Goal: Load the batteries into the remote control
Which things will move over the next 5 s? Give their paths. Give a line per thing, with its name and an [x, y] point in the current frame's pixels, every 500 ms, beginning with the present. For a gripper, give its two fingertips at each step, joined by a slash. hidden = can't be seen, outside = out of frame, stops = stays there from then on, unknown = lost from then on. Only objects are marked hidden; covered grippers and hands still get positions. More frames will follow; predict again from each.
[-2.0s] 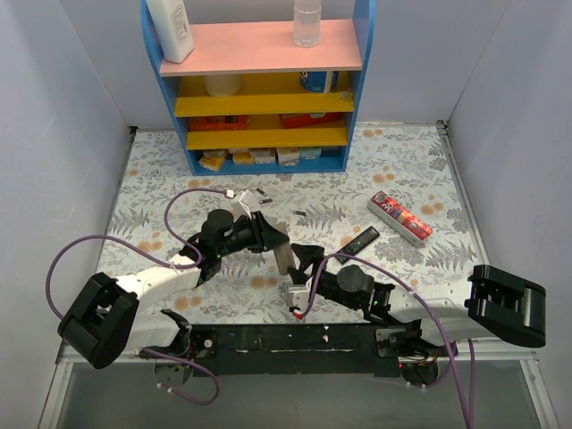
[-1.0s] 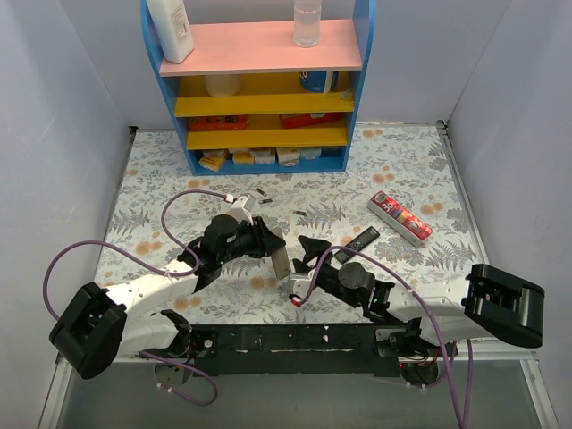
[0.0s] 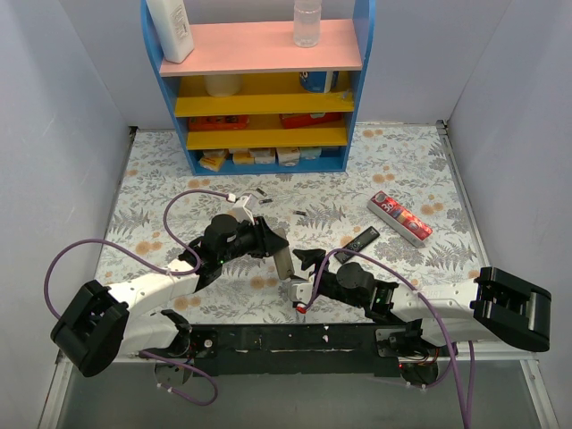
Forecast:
robot's right gripper: [289, 275]/[292, 251] [289, 275]/[292, 251] [289, 275]/[291, 252] [288, 276]/[290, 252] [285, 276]/[287, 252] [285, 277]/[287, 253] [285, 270]/[288, 248] [288, 266]/[292, 245] [290, 261]/[295, 240] [290, 254]/[297, 233] [293, 273]/[296, 250]

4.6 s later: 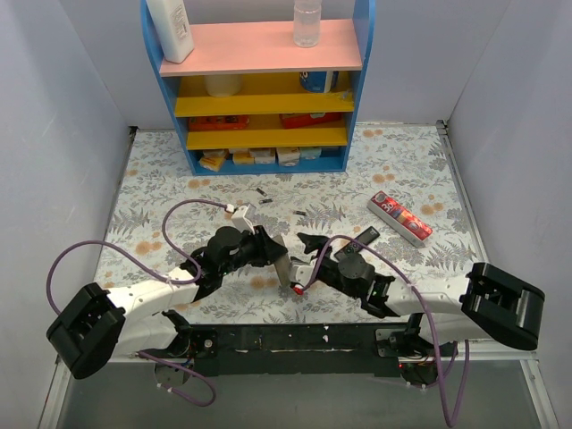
robot's right gripper: [290, 256]/[297, 234] [293, 275]/[296, 251] [288, 277]/[289, 254] [287, 278]/[288, 255] [286, 280]/[286, 257] [282, 274]/[282, 252] [279, 259]/[283, 239] [287, 273]/[289, 250] stops

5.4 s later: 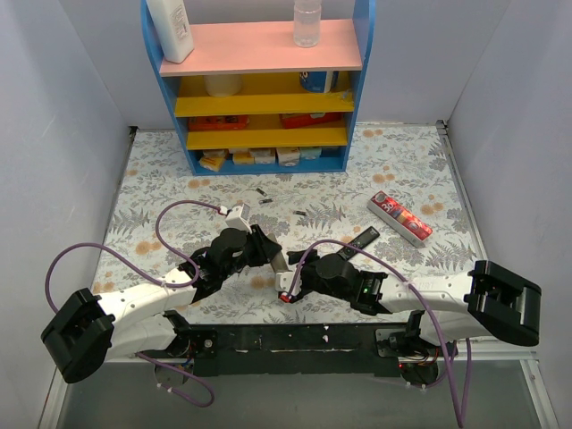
grey remote control: [277, 257] [276, 258] [274, 259] [273, 259] [271, 260] [270, 257] [270, 252] [270, 253] [271, 255] [268, 257] [262, 261]
robot's left gripper: [275, 246]/[280, 246] [274, 247]/[279, 247] [271, 247]/[277, 246] [276, 251]/[281, 250] [268, 247]/[272, 246] [266, 243]/[270, 242] [268, 242]/[272, 241] [256, 242]/[270, 236] [266, 239]/[269, 237] [261, 238]/[265, 236] [258, 246]/[261, 245]
robot's right gripper: [285, 276]/[287, 254] [284, 278]/[284, 255] [281, 273]/[283, 252] [276, 257]/[281, 237] [283, 264]/[294, 240] [275, 279]/[287, 257] [270, 270]/[280, 254] [272, 271]/[281, 254] [273, 272]/[282, 256] [281, 271]/[294, 240] [284, 258]/[303, 241]

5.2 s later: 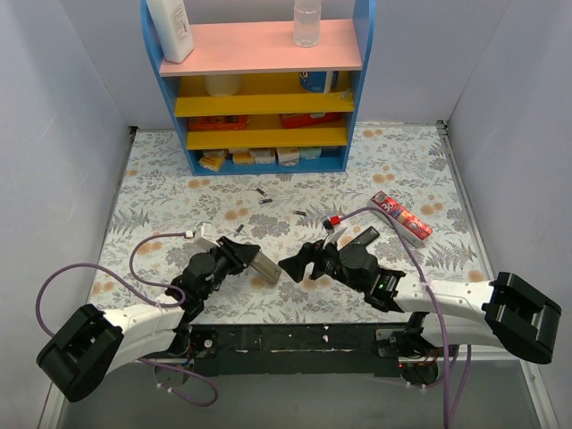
robot's right gripper: [279, 261]/[298, 252] [270, 267]/[287, 266] [263, 270]/[279, 272] [263, 268]/[279, 272] [261, 265]/[277, 270] [262, 267]/[279, 271] [261, 267]/[278, 272] [261, 268]/[279, 272] [260, 268]/[278, 272] [256, 265]/[273, 269] [257, 267]/[271, 269]

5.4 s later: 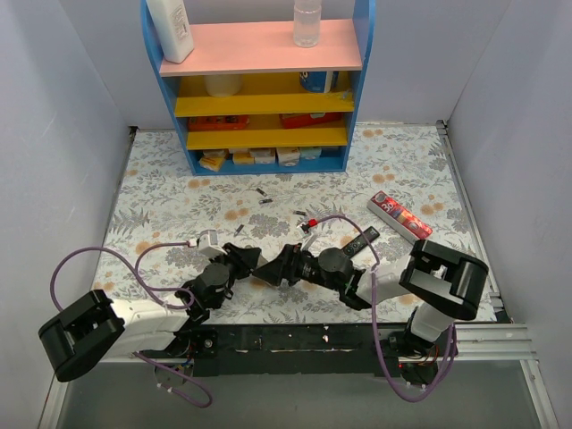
grey remote control: [263, 265] [269, 267] [275, 269] [276, 272] [277, 273] [277, 273] [277, 273] [275, 272] stops
robot's left gripper: [254, 249]/[258, 247] [259, 245]/[263, 243] [277, 252]/[281, 252] [280, 255]/[284, 255] [281, 257]/[286, 257] [281, 258]/[286, 258] [281, 258]/[286, 258] [280, 258]/[285, 257] [278, 256]/[283, 255] [276, 249]/[280, 248] [275, 258]/[280, 257]
robot's right gripper: [253, 271]/[265, 268] [285, 283]/[297, 256] [294, 287]/[299, 259] [287, 288]/[290, 260] [285, 290]/[287, 262] [283, 291]/[284, 263] [283, 292]/[283, 264] [279, 291]/[279, 264] [274, 286]/[278, 261] [276, 278]/[282, 255] [291, 263]/[296, 244]

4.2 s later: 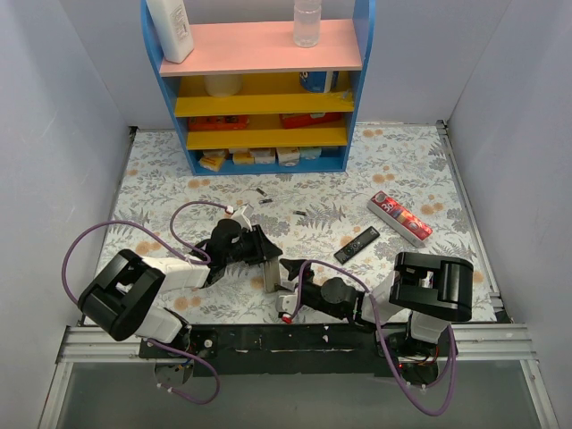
grey remote control: [272, 269] [271, 271] [270, 273] [268, 277] [267, 280] [267, 280] [267, 279] [266, 277] [265, 275] stops
robot's left gripper: [277, 254]/[282, 253] [275, 246]/[280, 245] [273, 262]/[278, 261] [273, 263]/[277, 262] [274, 264]/[278, 262] [275, 263]/[279, 261] [274, 264]/[278, 262] [271, 261]/[275, 259] [268, 254]/[272, 252] [264, 251]/[269, 249] [264, 259]/[269, 257]
robot's right gripper: [275, 283]/[280, 259] [277, 275]/[283, 253] [292, 264]/[297, 244] [276, 281]/[283, 254] [274, 294]/[278, 267] [273, 296]/[276, 270] [272, 295]/[274, 269] [270, 289]/[275, 265] [272, 281]/[277, 260] [272, 279]/[275, 258] [284, 267]/[289, 246]

